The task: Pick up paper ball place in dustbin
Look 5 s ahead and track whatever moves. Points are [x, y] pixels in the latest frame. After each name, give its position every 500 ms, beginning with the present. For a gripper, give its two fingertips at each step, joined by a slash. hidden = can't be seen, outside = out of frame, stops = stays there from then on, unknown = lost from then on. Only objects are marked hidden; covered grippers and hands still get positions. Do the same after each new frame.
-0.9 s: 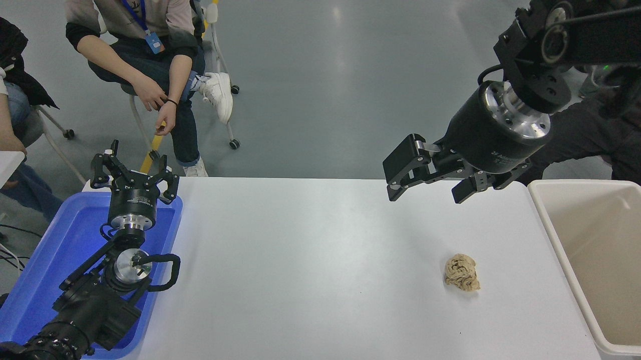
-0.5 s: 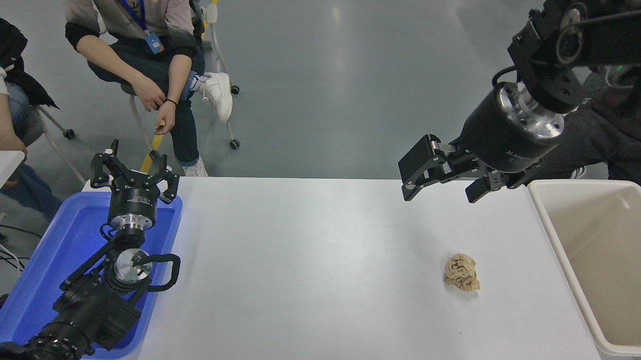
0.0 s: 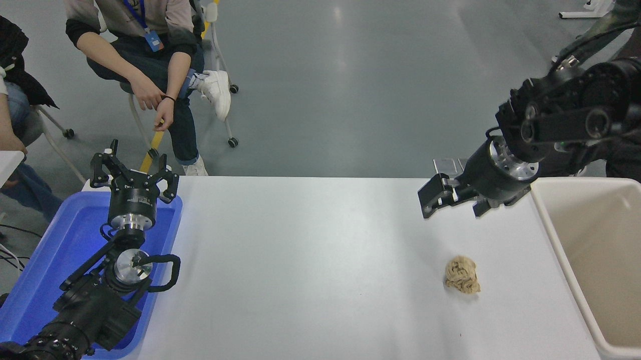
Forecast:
crumpled brown paper ball: [462, 273] [462, 273] [462, 273] [461, 270] [495, 229] [546, 178] [596, 161] hidden [636, 127] [625, 224] [620, 261]
robot's right gripper: [426, 212]/[474, 211] [437, 241]/[476, 241] [445, 263]/[478, 264] [460, 268]/[460, 268] [479, 246]/[479, 246] [538, 171]/[538, 171] [593, 154]/[593, 154] outside outside [622, 262]/[622, 262] [620, 261]/[620, 261]

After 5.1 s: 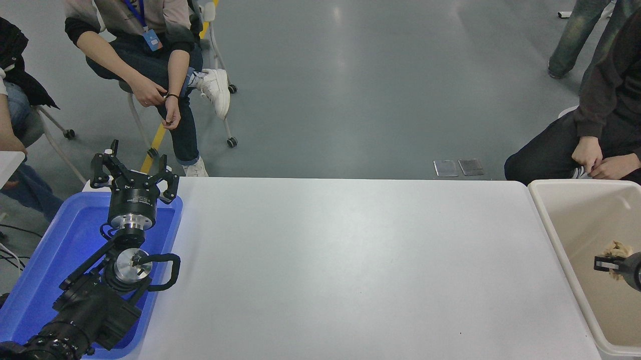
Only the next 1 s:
robot's right gripper: [601, 257]/outside [594, 248]/outside [578, 208]/[622, 222]

